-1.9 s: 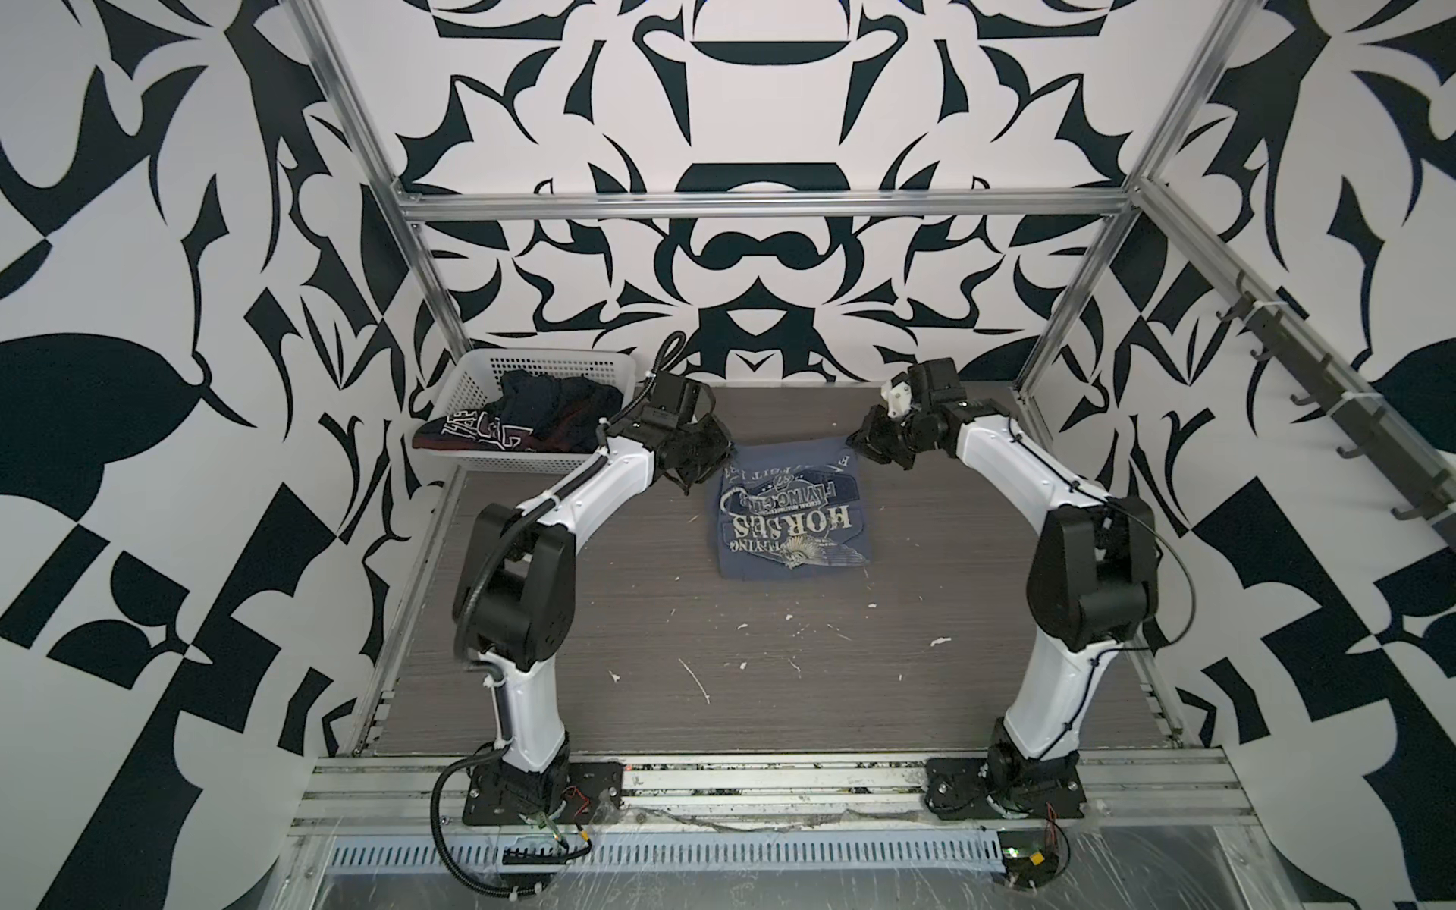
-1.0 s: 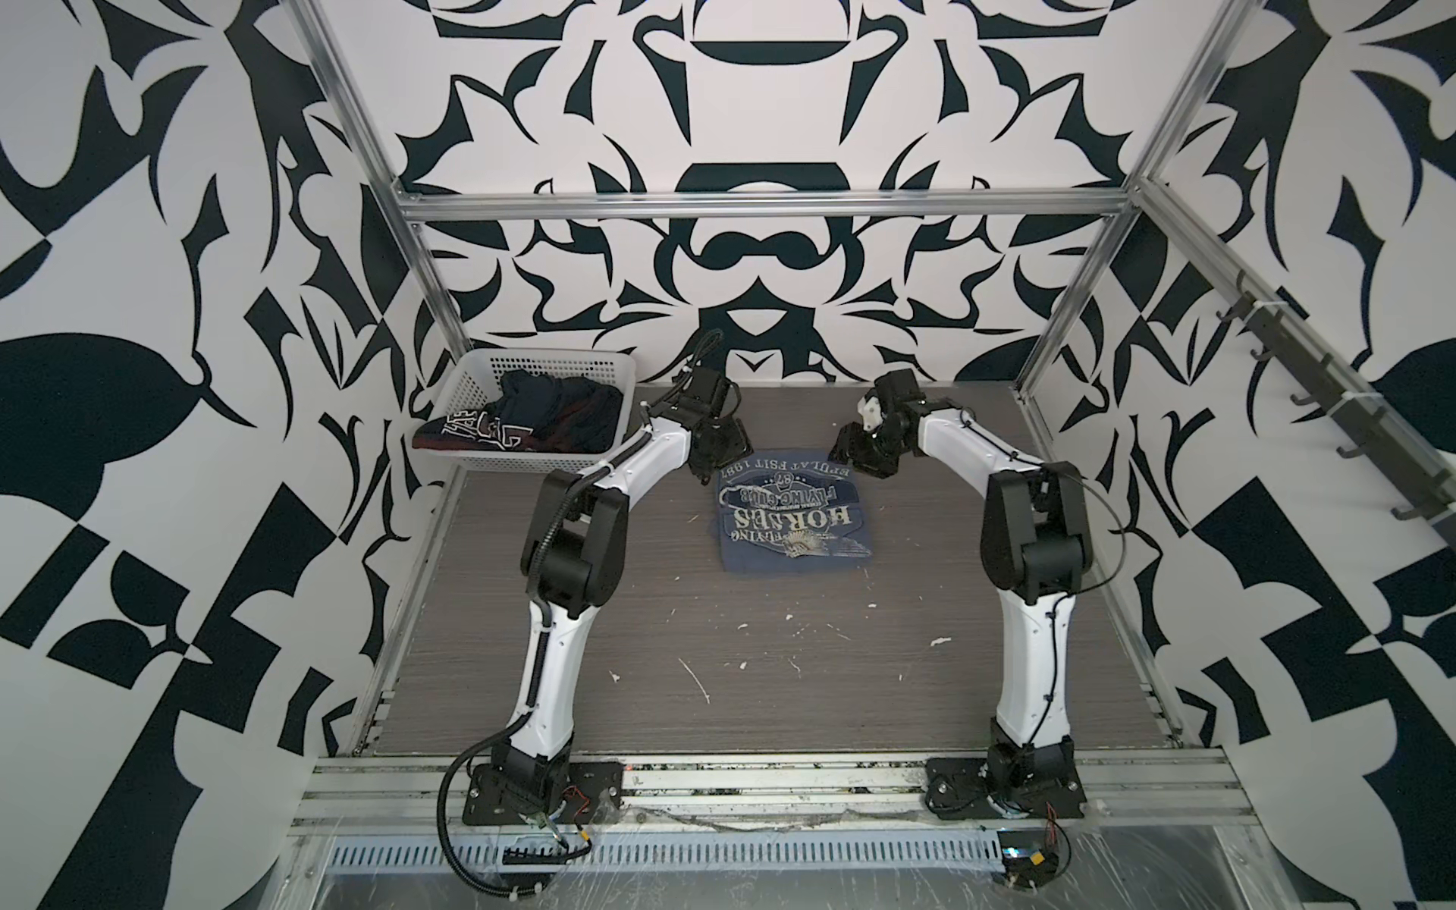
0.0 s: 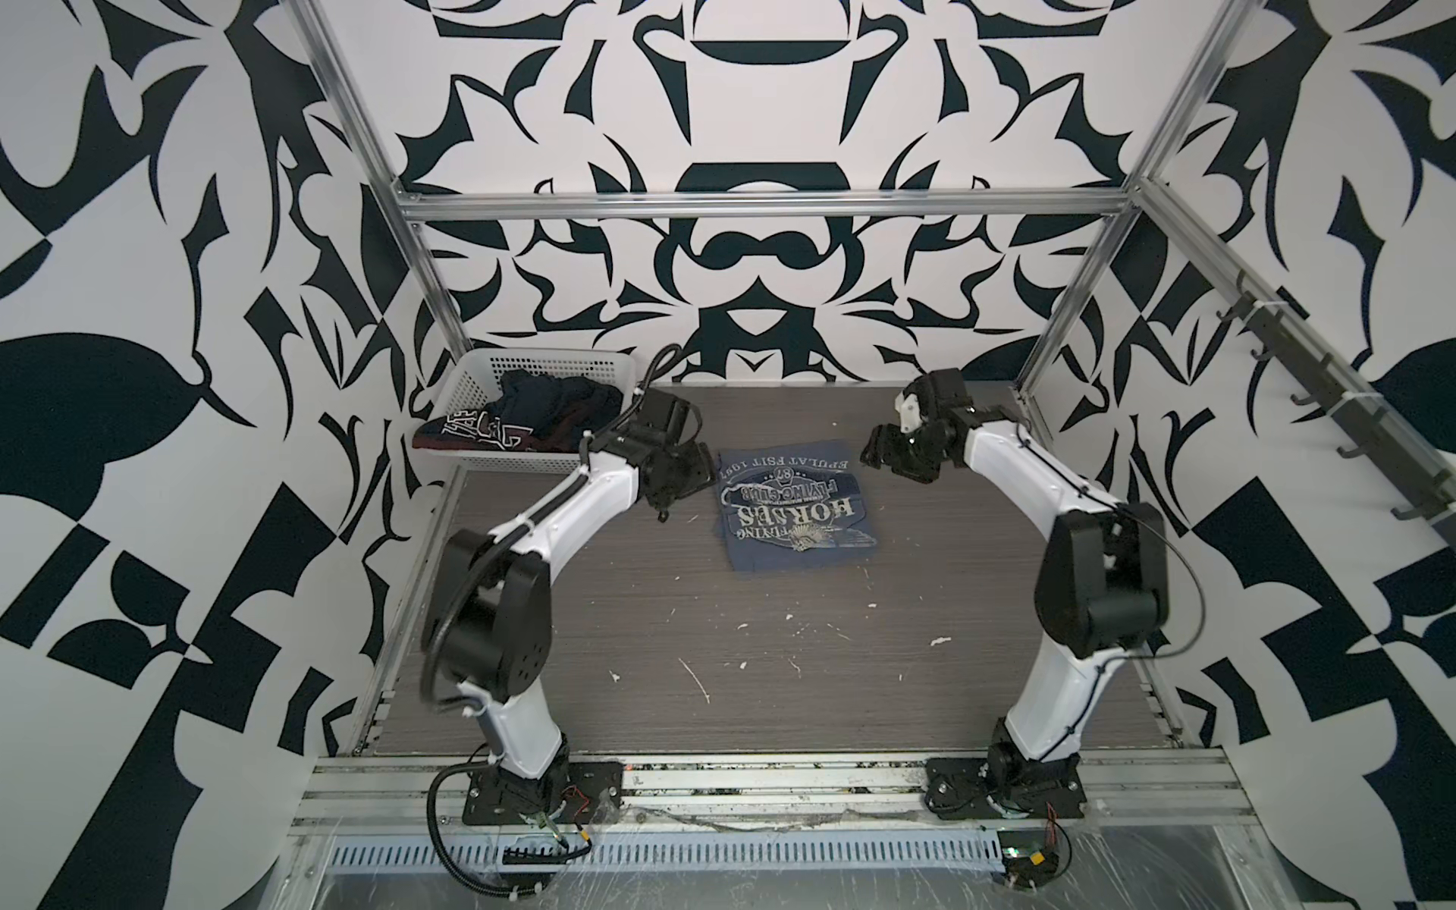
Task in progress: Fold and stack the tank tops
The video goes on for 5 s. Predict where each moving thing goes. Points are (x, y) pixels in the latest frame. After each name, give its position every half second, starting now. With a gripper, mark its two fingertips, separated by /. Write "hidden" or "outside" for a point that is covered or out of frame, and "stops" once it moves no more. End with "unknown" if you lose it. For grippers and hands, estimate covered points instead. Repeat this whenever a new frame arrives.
blue tank top with HORSES print: (794, 505) (794, 505) (794, 505) (794, 505) (794, 505) (792, 512) (790, 519) (793, 519) (815, 508) (894, 470) (946, 443)
robot's left gripper: (681, 489)/(714, 473) (713, 565)/(736, 558) (728, 568)/(740, 564) (734, 566)/(744, 563) (740, 565)/(740, 565) (729, 556)/(729, 556) (721, 590)/(727, 589) (669, 548)/(706, 541) (608, 551)/(656, 536) (590, 554)/(639, 537) (583, 551)/(635, 532)
robot's right gripper: (860, 458)/(891, 468) (862, 543)/(883, 552) (858, 543)/(870, 548) (861, 546)/(864, 548) (864, 547)/(864, 547) (873, 538)/(873, 538) (871, 549)/(881, 552) (824, 513)/(873, 514) (765, 543)/(812, 530) (881, 483)/(928, 481) (915, 450)/(960, 449)

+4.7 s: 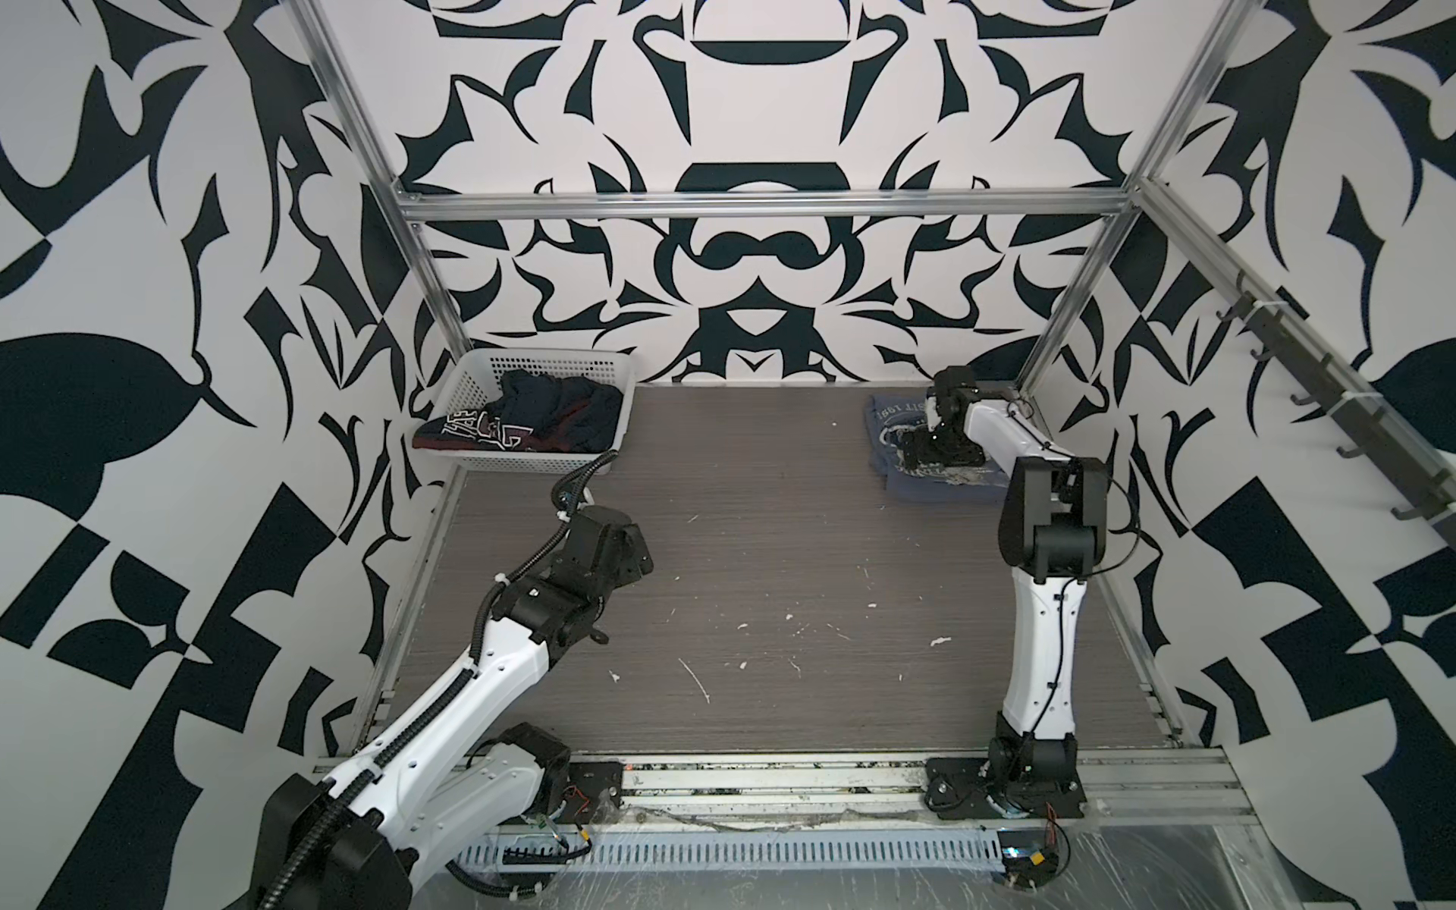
navy tank top with red trim: (530, 414) (530, 414) (530, 414) (531, 414) (546, 390) (607, 319) (653, 403) (698, 486) (735, 553) (735, 549) (728, 533)
robot's left gripper: (584, 554)/(633, 536) (580, 522)/(632, 501) (502, 433)/(548, 401) (510, 407)/(533, 394) (524, 366)/(525, 365) (617, 237)/(619, 236) (728, 373)/(733, 372) (684, 512)/(731, 508) (761, 632)/(795, 640) (771, 628)/(772, 628) (715, 486)/(715, 486)
robot's right gripper: (908, 463)/(954, 461) (915, 451)/(961, 449) (885, 458)/(937, 462) (857, 517)/(905, 523) (872, 530)/(921, 536) (879, 536)/(927, 544) (889, 531)/(937, 540) (867, 551)/(913, 560) (865, 561)/(909, 571) stops

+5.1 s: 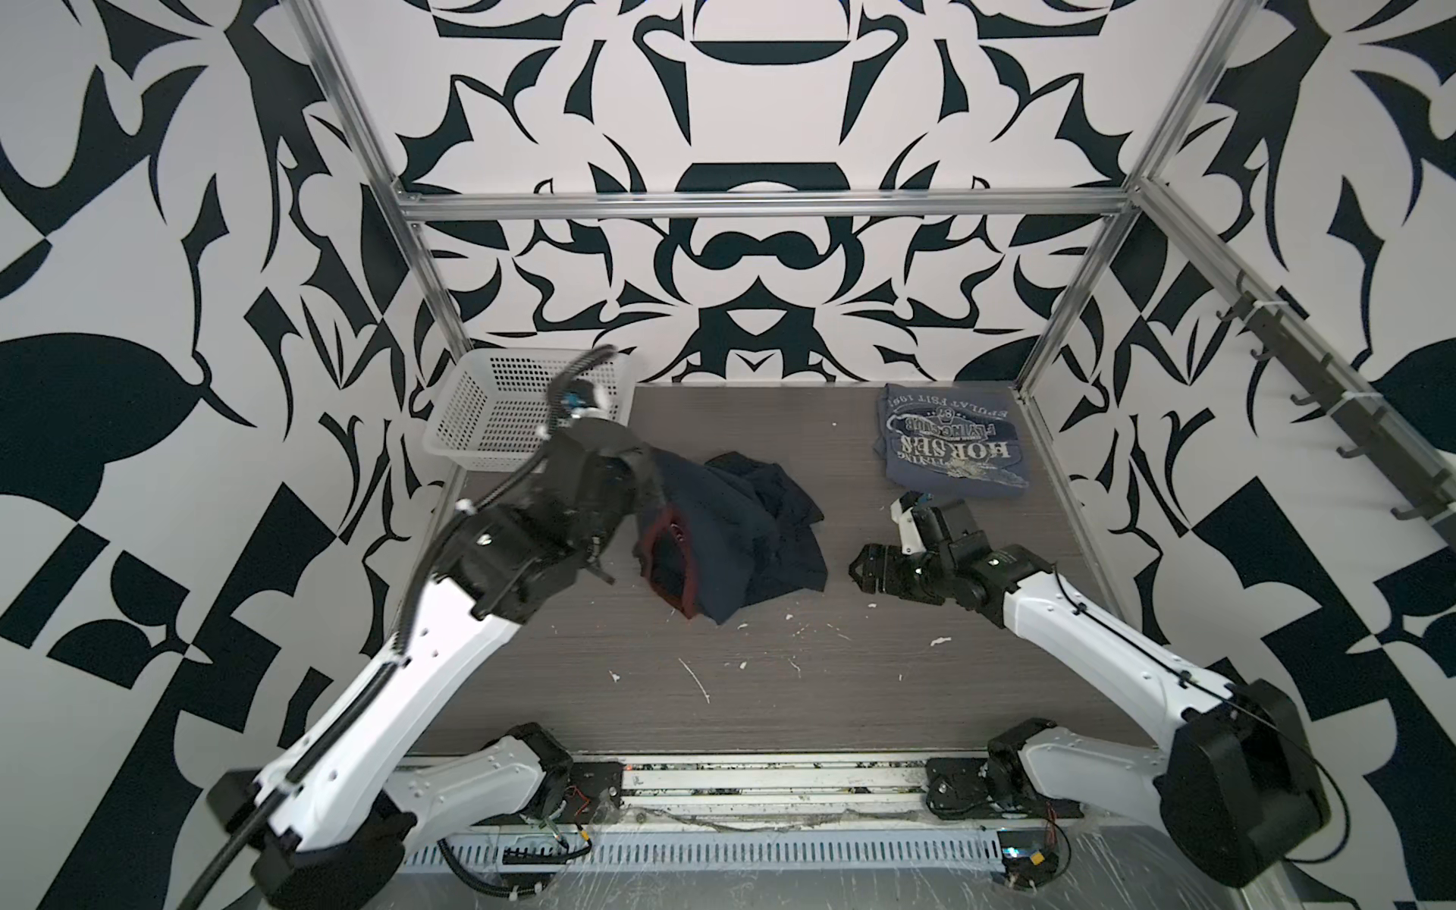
navy tank top with red trim: (726, 530) (705, 540) (696, 544) (732, 529) (787, 541) (794, 605) (788, 607) (787, 607) (787, 607) (798, 583) (790, 567)
robot's left gripper: (649, 457)/(649, 457) (585, 519)/(585, 519) (578, 523)/(578, 523) (564, 516)/(564, 516) (509, 480)/(509, 480) (587, 619)/(587, 619) (569, 595)/(602, 575) (663, 576)/(693, 568) (682, 578)/(695, 574) (666, 520)/(666, 520) (543, 459)/(543, 459)
robot's right gripper: (852, 569)/(894, 578) (807, 562)/(844, 568) (783, 514)/(810, 518) (819, 495)/(819, 495) (987, 439)/(987, 440) (951, 608)/(952, 608) (957, 614)/(957, 615) (952, 611)/(953, 611) (953, 606)/(953, 607) (972, 560)/(972, 561) (1040, 461)/(1040, 461)

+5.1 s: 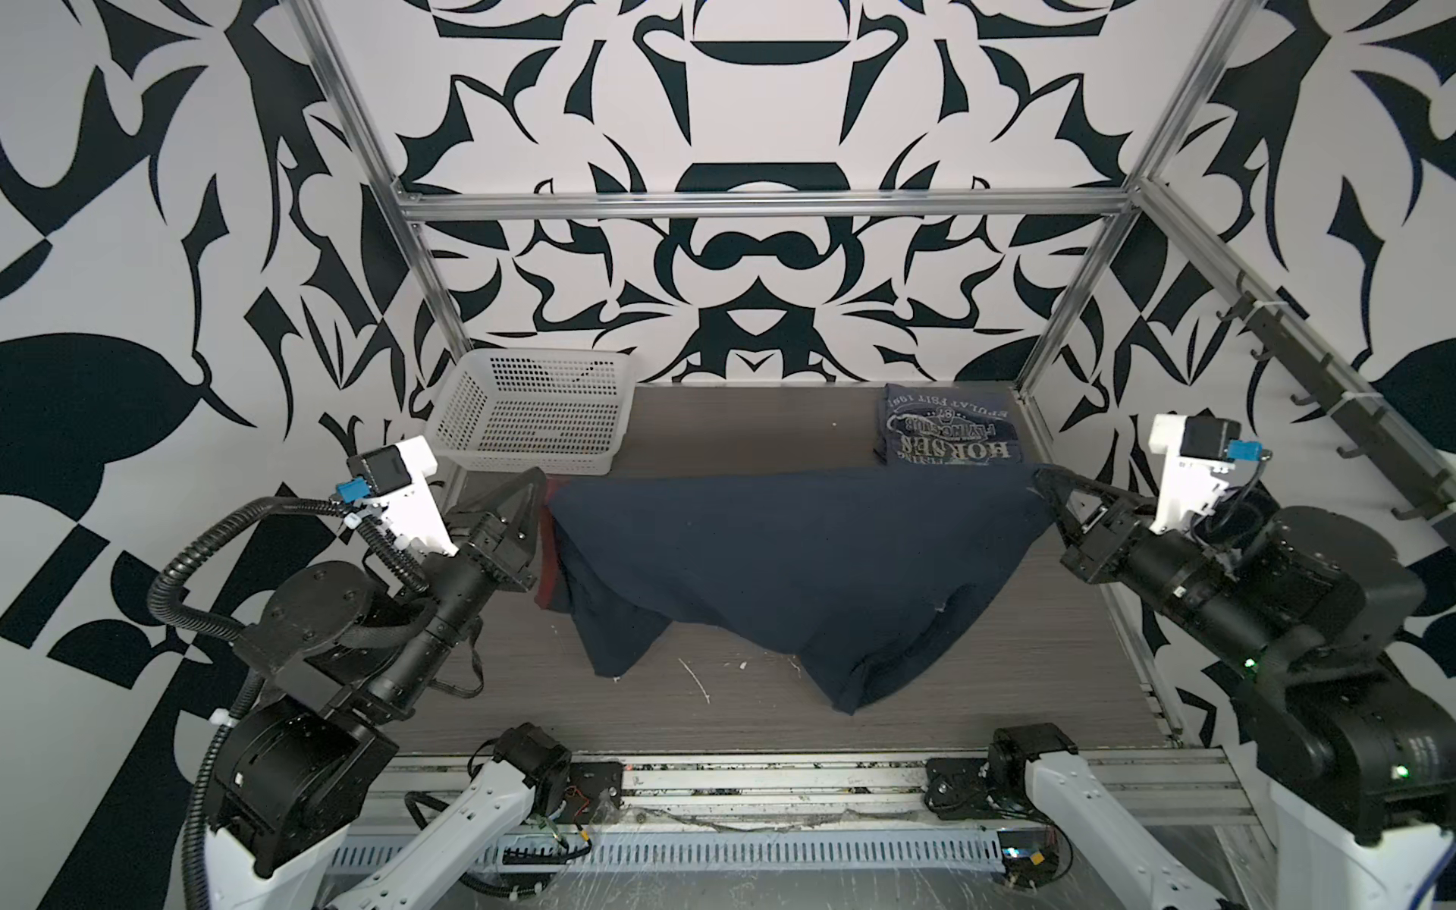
navy tank top with red trim: (787, 566) (773, 639) (760, 544) (778, 584) (781, 618) (780, 623) (780, 623) (780, 623) (773, 585) (762, 509) (739, 527)
robot's left gripper: (540, 467)/(540, 467) (643, 499)/(644, 499) (523, 463)/(524, 463) (556, 447)/(556, 447) (661, 474)/(661, 474) (646, 481)/(646, 481) (647, 483)/(647, 483) (648, 484)/(648, 484) (609, 473)/(609, 473) (531, 428)/(531, 428) (428, 453)/(429, 453)
robot's right gripper: (1034, 466)/(1034, 466) (936, 506)/(937, 506) (981, 431)/(981, 431) (1000, 427)/(1000, 427) (897, 467)/(915, 479) (896, 484)/(913, 497) (883, 503)/(898, 513) (884, 505)/(885, 506) (910, 441)/(910, 441) (966, 344)/(966, 345) (1038, 376)/(1038, 377)

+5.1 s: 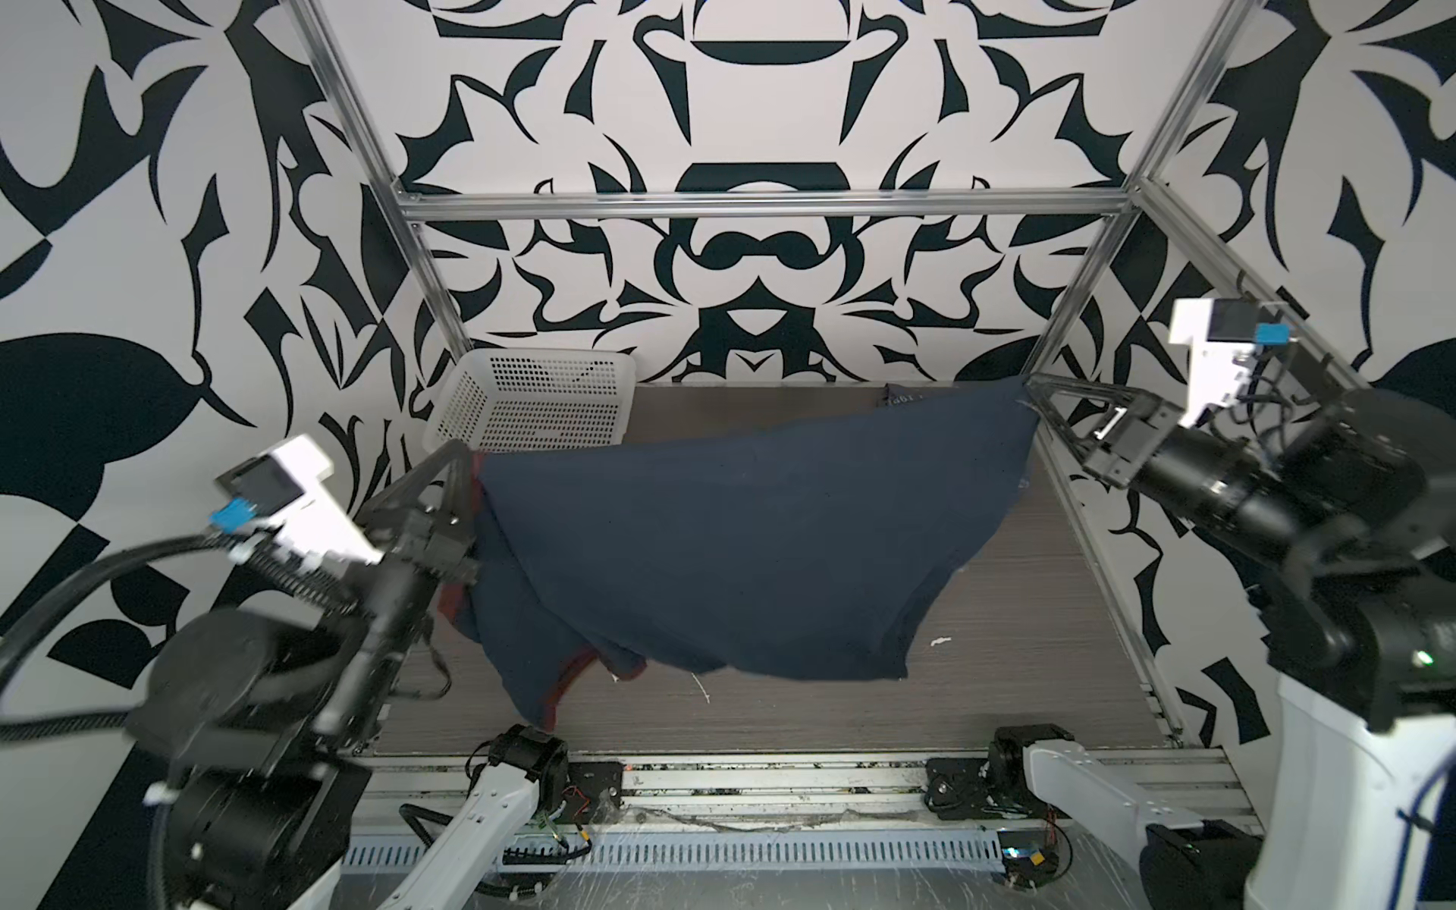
navy tank top with red trim: (733, 546) (762, 626) (764, 614) (764, 614) (764, 614) (761, 569) (758, 560) stops
robot's left gripper: (460, 439)/(460, 439) (646, 446)/(647, 446) (627, 457)/(666, 443) (630, 632)/(669, 622) (651, 632)/(682, 621) (635, 586)/(667, 572) (653, 635)/(690, 624) (664, 657)/(693, 649) (667, 654)/(691, 647) (676, 647)/(688, 644) (672, 641)/(692, 635)
robot's right gripper: (1021, 374)/(1022, 374) (913, 443)/(913, 443) (920, 433)/(943, 447) (903, 586)/(929, 596) (881, 619)/(902, 627) (869, 545)/(888, 554) (906, 590)/(930, 601) (914, 640)/(938, 653) (915, 649)/(943, 664) (926, 656)/(927, 657) (934, 633)/(935, 634)

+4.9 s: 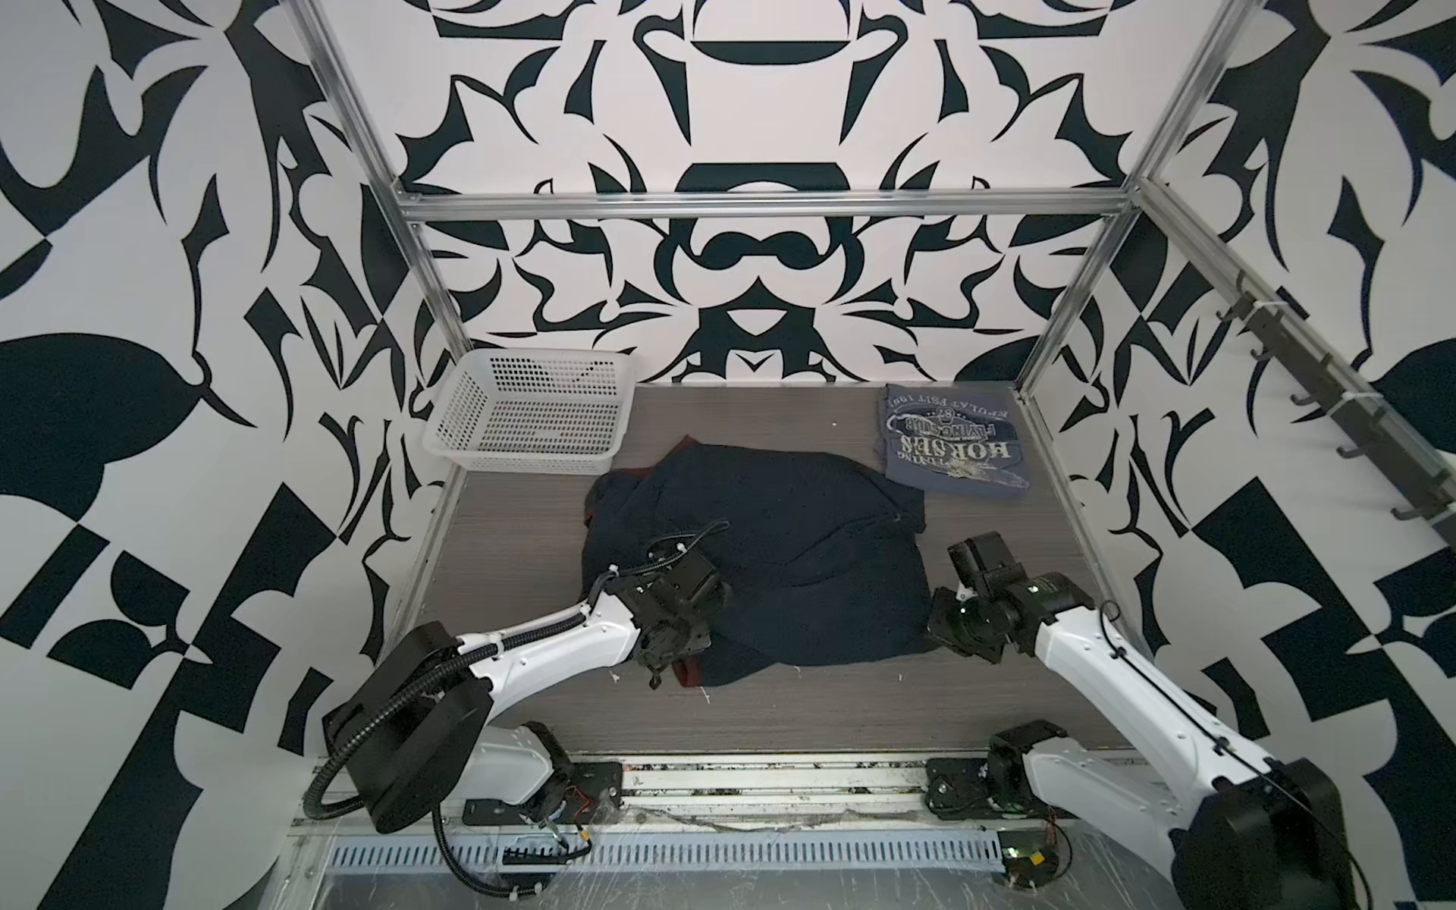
robot's left gripper: (674, 640)/(693, 634) (674, 645)/(691, 640) (676, 654)/(689, 651) (678, 637)/(678, 637) (658, 570)/(658, 570) (631, 591)/(658, 583) (600, 635)/(626, 625) (603, 620)/(604, 619) (536, 630)/(537, 630) (548, 651)/(552, 647) (541, 619)/(542, 617)
robot's right gripper: (934, 632)/(935, 632) (934, 634)/(935, 634) (935, 635)/(935, 636) (938, 626)/(939, 626) (944, 554)/(945, 554) (968, 547)/(969, 547) (971, 548)/(972, 549) (976, 546)/(977, 546) (998, 566)/(998, 566) (988, 595)/(989, 596) (995, 576)/(995, 576)

